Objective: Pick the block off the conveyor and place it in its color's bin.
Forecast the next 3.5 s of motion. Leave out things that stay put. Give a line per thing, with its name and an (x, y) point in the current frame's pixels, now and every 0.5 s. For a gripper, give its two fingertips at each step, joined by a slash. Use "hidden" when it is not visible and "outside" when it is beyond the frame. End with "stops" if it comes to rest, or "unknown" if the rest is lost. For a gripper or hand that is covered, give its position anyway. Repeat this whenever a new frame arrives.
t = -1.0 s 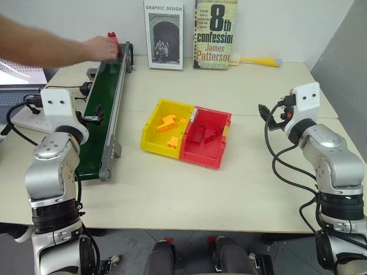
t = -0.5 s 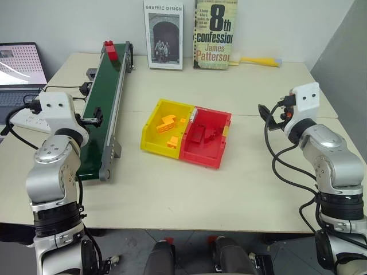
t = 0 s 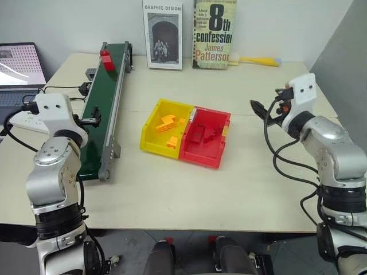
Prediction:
red toy block: (107, 60) (104, 72) (100, 86) (98, 98) (105, 95) (112, 93) (175, 110) (204, 132)
left gripper: (96, 107)/(65, 108) (100, 107)/(68, 108) (103, 107)/(72, 107) (108, 105)/(80, 106) (114, 96)/(92, 95) (120, 86)/(103, 85) (190, 110)/(177, 97) (219, 137)/(210, 115)
right gripper: (250, 101)/(276, 91) (220, 121)/(229, 98) (216, 122)/(224, 97) (216, 122)/(225, 97) (222, 123)/(232, 98) (228, 123)/(240, 98) (234, 142)/(249, 117) (237, 152)/(255, 128)

